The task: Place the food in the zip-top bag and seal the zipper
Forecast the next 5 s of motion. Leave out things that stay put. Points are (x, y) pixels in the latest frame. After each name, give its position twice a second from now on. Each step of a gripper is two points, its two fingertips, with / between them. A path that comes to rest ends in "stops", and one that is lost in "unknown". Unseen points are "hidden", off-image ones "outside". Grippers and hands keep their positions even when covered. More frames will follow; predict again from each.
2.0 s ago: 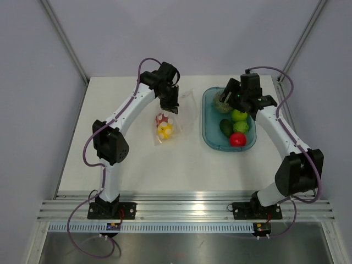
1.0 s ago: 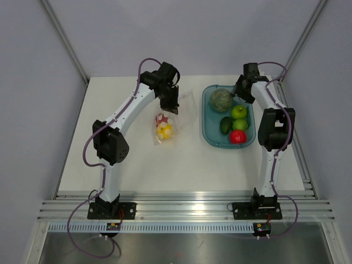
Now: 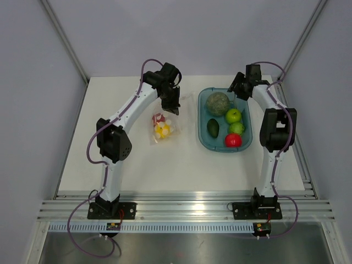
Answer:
netted green melon: (218, 104) (220, 104) (220, 103) (222, 100) (222, 101) (214, 118) (216, 118) (223, 113) (224, 112) (223, 112) (231, 108)
green apple: (233, 116) (236, 116) (237, 116) (234, 115) (231, 112) (235, 106) (231, 101) (235, 103) stops
dark green avocado: (213, 128) (217, 127) (220, 126) (219, 126) (217, 129) (213, 137) stops
robot's right gripper: (229, 92)/(237, 97) (232, 97)/(238, 101) (238, 101)/(239, 101) (240, 96)/(240, 96) (244, 95)/(244, 95) (236, 107)/(236, 107) (236, 114)/(242, 119) (235, 115)/(243, 121) (237, 119)/(244, 125) (239, 121)/(240, 122) (245, 103)/(245, 103)

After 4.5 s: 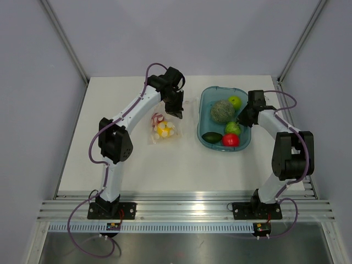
clear polka-dot zip-top bag: (173, 120) (175, 119) (178, 119) (177, 120) (174, 123) (174, 124) (179, 123) (180, 125) (178, 130) stops
netted green melon: (223, 112) (231, 107) (223, 95) (203, 104) (198, 114) (197, 115) (191, 118) (186, 122) (181, 126) stops
yellow fruit: (164, 129) (167, 130) (170, 131) (170, 131) (169, 131) (169, 133) (171, 134) (170, 138) (167, 144) stops
dull red fruit: (158, 119) (161, 120) (165, 122) (165, 122) (162, 123) (161, 124) (166, 125) (167, 128) (165, 132) stops
robot's left gripper: (181, 117)/(181, 117) (183, 115)/(183, 115) (186, 115)/(186, 115) (186, 116)/(186, 116) (185, 116)/(185, 116) (185, 117)/(185, 117) (188, 114)/(188, 114) (190, 113)/(190, 113) (192, 112)/(192, 112) (192, 113)/(192, 113) (191, 116)/(191, 116)
robot's right gripper: (239, 121)/(240, 122) (245, 100)/(245, 100) (242, 90)/(242, 90) (221, 95)/(221, 95) (213, 105)/(213, 105) (208, 104)/(208, 104) (199, 111)/(199, 111) (197, 111)/(197, 111) (196, 121)/(196, 121) (195, 121)/(201, 123) (197, 115)/(202, 116)

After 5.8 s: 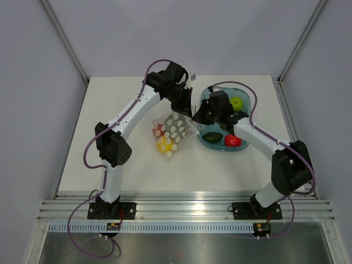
clear polka-dot zip-top bag: (174, 133) (176, 132) (177, 128) (175, 124) (171, 128) (175, 130) (176, 130) (177, 130) (180, 121) stops
netted green melon: (176, 127) (178, 126) (180, 123) (179, 120) (174, 123) (178, 126) (180, 127) (180, 127) (184, 116) (186, 111) (186, 112)
yellow fruit: (165, 145) (166, 145) (166, 138) (162, 129) (158, 135) (163, 140) (163, 140) (163, 140) (178, 133) (188, 131) (188, 132)
dull red fruit: (159, 130) (162, 132) (166, 125) (164, 116) (158, 120) (163, 127) (163, 127) (163, 127) (180, 122) (192, 121) (192, 122)
robot's left gripper: (192, 116)/(192, 116) (193, 117)/(193, 117) (197, 111)/(197, 111) (195, 117)/(195, 117) (194, 119)/(194, 119) (191, 119)/(191, 119) (191, 119)/(191, 119) (190, 119)/(190, 119) (177, 95)/(188, 99) (155, 115)/(167, 116) (151, 120)/(163, 119)
robot's right gripper: (193, 119)/(193, 119) (193, 125)/(193, 125) (193, 123)/(193, 123) (190, 126)/(190, 126) (186, 125)/(186, 125) (190, 130)/(194, 131) (200, 122)/(208, 124) (203, 129)/(207, 130) (200, 106)/(200, 106) (190, 119)/(190, 119) (190, 117)/(190, 117)

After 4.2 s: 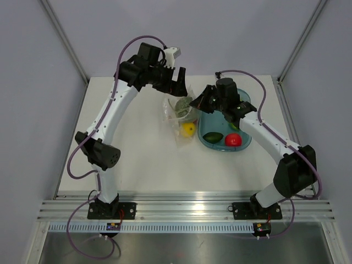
clear polka-dot zip-top bag: (181, 114) (180, 118) (181, 118) (178, 109) (172, 106) (170, 119) (170, 122) (170, 120) stops
netted green melon: (186, 109) (185, 112) (186, 112) (184, 109) (176, 109) (173, 120) stops
yellow fruit: (188, 129) (188, 132) (188, 133) (174, 126) (163, 117) stops
dull red fruit: (191, 119) (192, 122) (192, 122) (186, 118) (176, 113) (178, 117) hidden hidden hidden hidden hidden
robot's left gripper: (171, 90)/(187, 94) (145, 118)/(158, 117) (155, 120)/(165, 118) (162, 112)/(162, 112) (156, 97)/(156, 97) (154, 117)/(154, 117) (154, 112)/(154, 112) (155, 111)/(155, 111) stops
robot's right gripper: (191, 105)/(191, 105) (190, 118)/(190, 118) (190, 117)/(190, 117) (189, 112)/(189, 112) (183, 109)/(183, 109) (179, 125)/(191, 124) (193, 135)/(202, 126) (191, 130)/(194, 124) (188, 125)/(189, 123) (191, 124)/(195, 118) (190, 124)/(191, 122)

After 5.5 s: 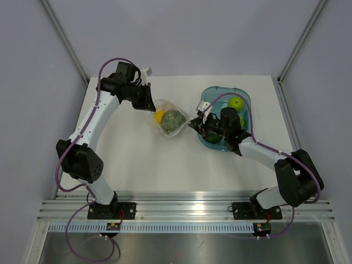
yellow fruit: (162, 117) (162, 117) (162, 116) (162, 116) (162, 116) (163, 117) (165, 119) (169, 123) stops
robot's left gripper: (155, 110)/(155, 110) (155, 110)/(155, 110) (155, 109)/(155, 109) (156, 107)/(156, 107) (156, 108)/(156, 108) (156, 108)/(156, 108) (153, 108)/(157, 108) (148, 96)/(163, 101) (183, 100)/(190, 114) (194, 113)/(198, 122) (196, 114)/(197, 116)
robot's right gripper: (189, 124)/(190, 122) (190, 122)/(190, 122) (192, 124)/(195, 119) (193, 127)/(196, 120) (191, 121)/(193, 118) (189, 121)/(189, 121) (191, 120)/(191, 120) (194, 119)/(194, 119) stops

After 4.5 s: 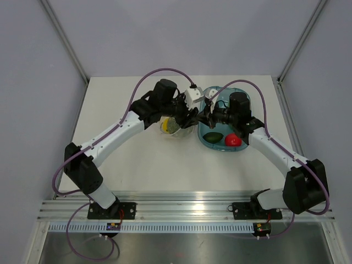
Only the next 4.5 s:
robot's left gripper: (194, 113)/(198, 122) (196, 115)/(197, 116) (194, 118)/(195, 121) (194, 118)/(196, 121) (193, 118)/(194, 118) (193, 116)/(195, 120) (194, 116)/(196, 120) (194, 117)/(194, 117) (190, 119)/(190, 119) (191, 120)/(191, 120)

